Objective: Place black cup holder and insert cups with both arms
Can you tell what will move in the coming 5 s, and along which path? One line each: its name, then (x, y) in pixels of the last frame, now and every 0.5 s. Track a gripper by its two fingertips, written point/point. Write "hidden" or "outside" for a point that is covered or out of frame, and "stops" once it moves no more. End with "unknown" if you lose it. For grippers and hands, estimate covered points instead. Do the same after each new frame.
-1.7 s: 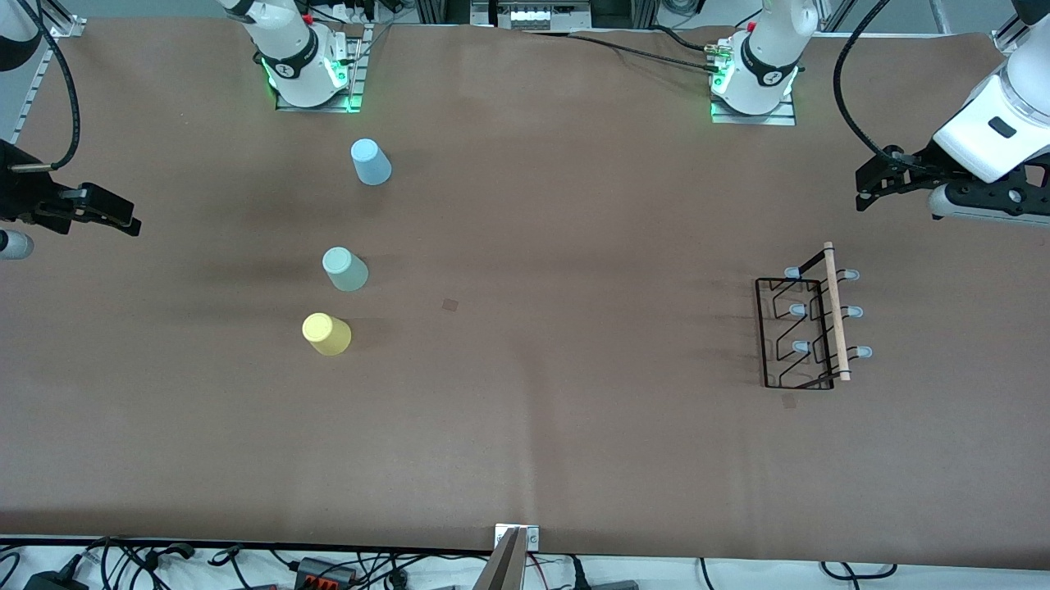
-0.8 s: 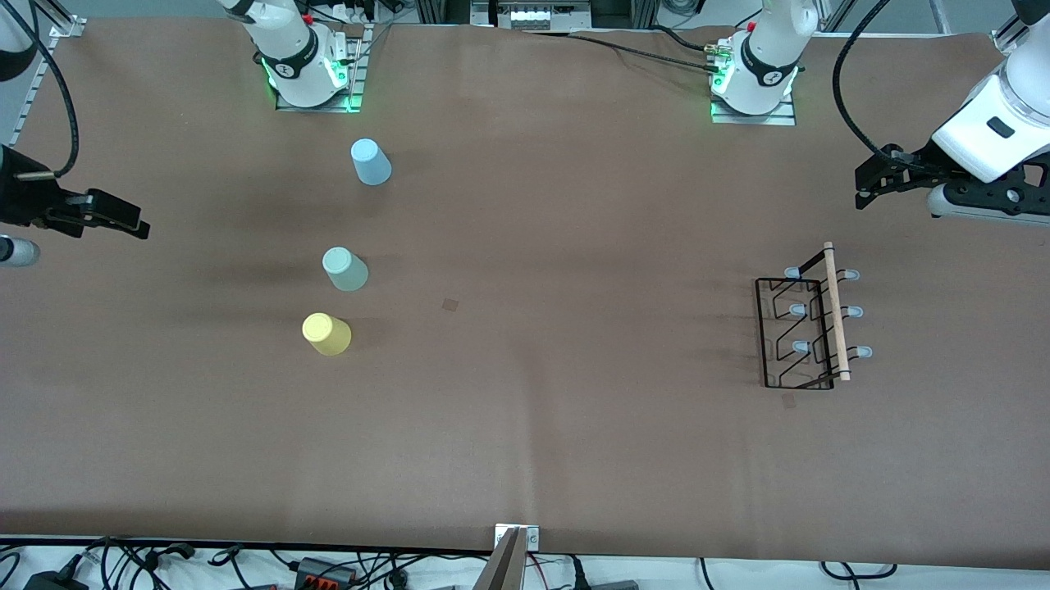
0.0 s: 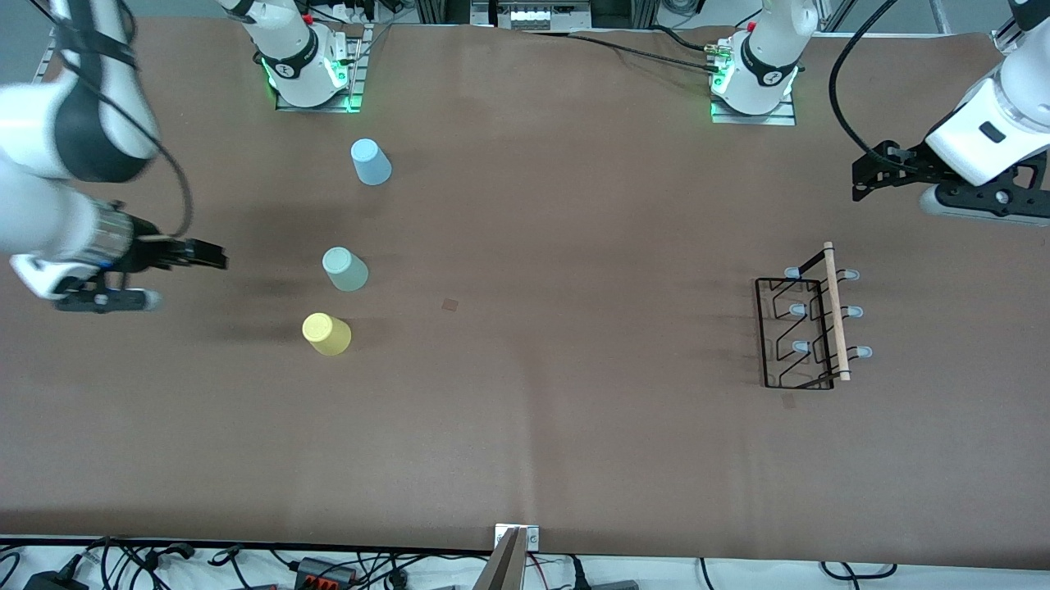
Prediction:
black wire cup holder with wooden handle: (809, 323) (809, 323) (809, 323) (809, 323) (808, 323) (805, 323) (790, 314) (736, 304) (622, 301) (575, 312) (545, 309)
pale green cup: (345, 269) (345, 269) (345, 269) (345, 269) (345, 269) (345, 269) (345, 269) (345, 269) (344, 268) (331, 254) (319, 242)
robot's left gripper: (855, 195)/(923, 203) (840, 199)/(902, 207) (835, 293)/(892, 299) (819, 322)/(870, 327) (816, 322)/(848, 324) (825, 323)/(834, 324) (832, 326)/(841, 327) (748, 294)/(757, 296) (624, 288)/(633, 289) (561, 283)/(570, 284) (540, 288)/(549, 289)
robot's right gripper: (175, 266)/(226, 265) (261, 262)/(307, 262) (266, 268)/(311, 267) (267, 269)/(312, 269) (279, 269)/(323, 272) (301, 275)/(343, 280) (311, 268)/(351, 273) (319, 268)/(359, 271) (326, 271)/(355, 273) (307, 250)/(338, 250) (296, 241)/(329, 241)

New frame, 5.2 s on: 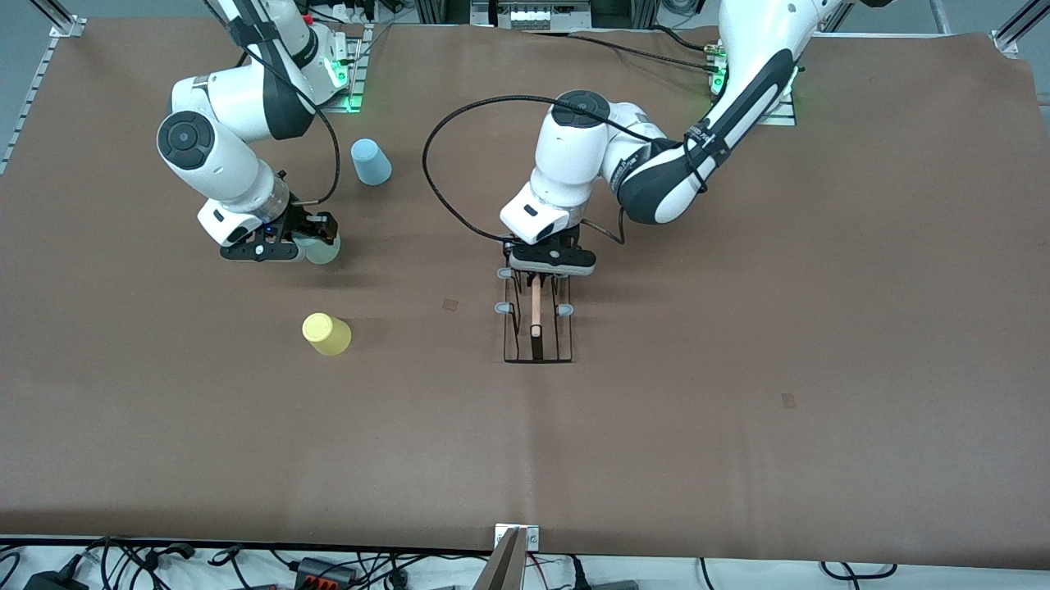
pale green cup: (318, 243) (316, 244) (317, 241) (346, 220) (433, 211) (495, 221) (508, 233) (511, 240) (512, 245) (513, 249) (515, 255)
robot's left gripper: (529, 282)/(537, 283) (527, 286)/(544, 288) (560, 292)/(604, 297) (609, 275)/(655, 279) (702, 286)/(759, 296) (812, 265)/(876, 277) (844, 251)/(911, 263) (879, 254)/(947, 261) (874, 220)/(941, 225) (869, 199)/(937, 204) (870, 203)/(938, 209)
robot's right gripper: (296, 241)/(328, 242) (294, 242)/(327, 242) (294, 240)/(327, 243) (318, 214)/(352, 222) (409, 200)/(440, 214) (487, 209)/(517, 222) (493, 223)/(522, 236) (497, 229)/(526, 242) (484, 233)/(525, 250) (341, 258)/(390, 270) (268, 319)/(315, 314)

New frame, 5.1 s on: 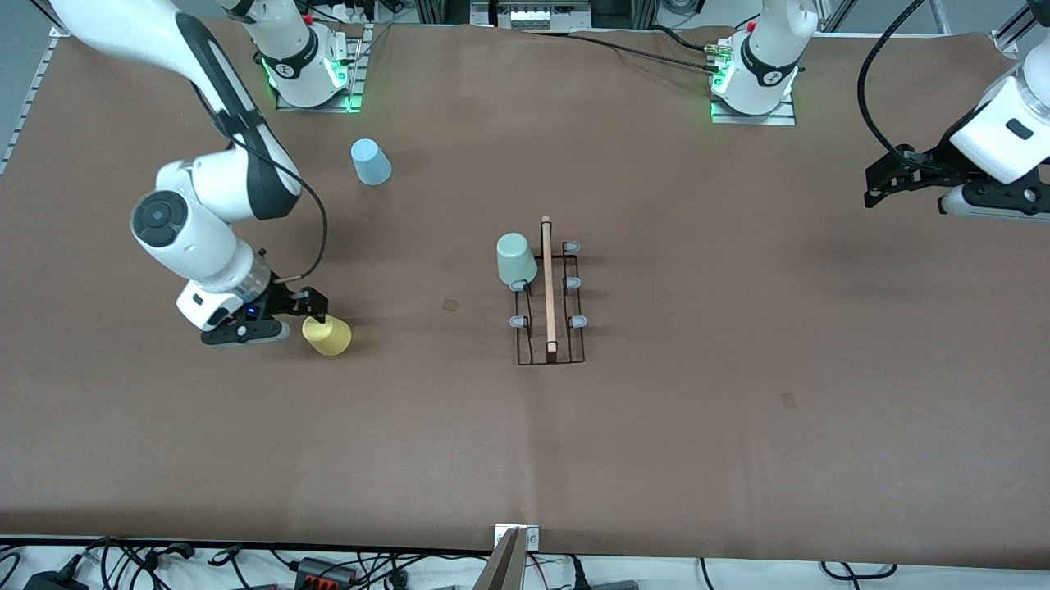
yellow cup: (326, 334) (326, 334) (328, 337) (385, 314) (464, 311) (499, 312) (509, 314) (517, 319) (523, 328) stops
robot's right gripper: (274, 326)/(320, 320) (296, 334)/(339, 327) (305, 336)/(335, 332) (349, 312)/(384, 314) (447, 297)/(480, 308) (493, 296)/(525, 309) (500, 301)/(532, 313) (498, 304)/(530, 316) (485, 304)/(529, 322) (310, 296)/(362, 311) (92, 219)/(155, 232)

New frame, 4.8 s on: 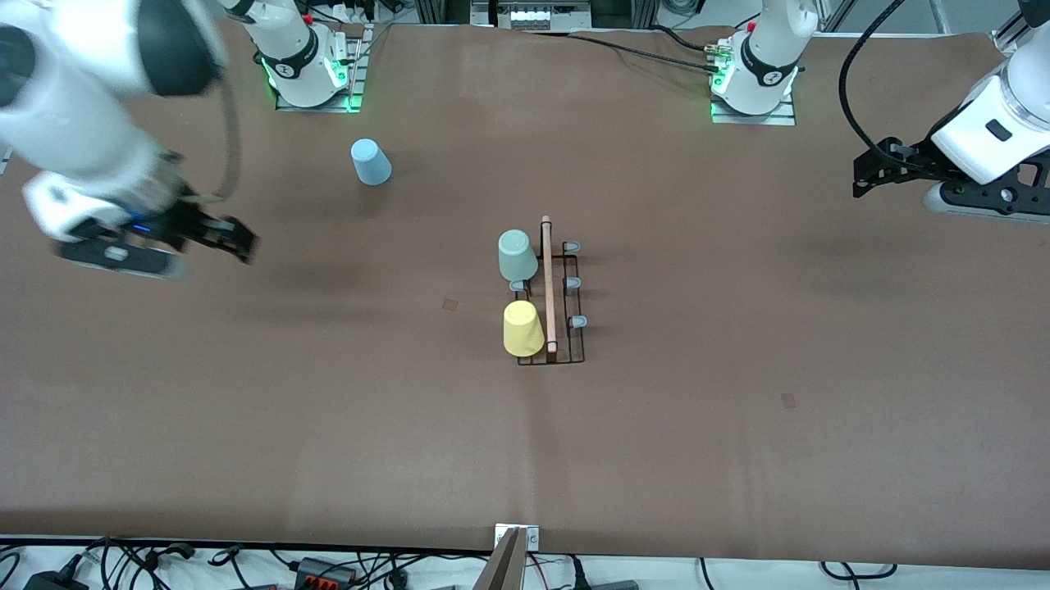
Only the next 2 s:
robot's right gripper: (178, 246)/(238, 256) outside/(57, 193) (15, 188)/(72, 200) (22, 204)/(91, 212) outside/(65, 199)

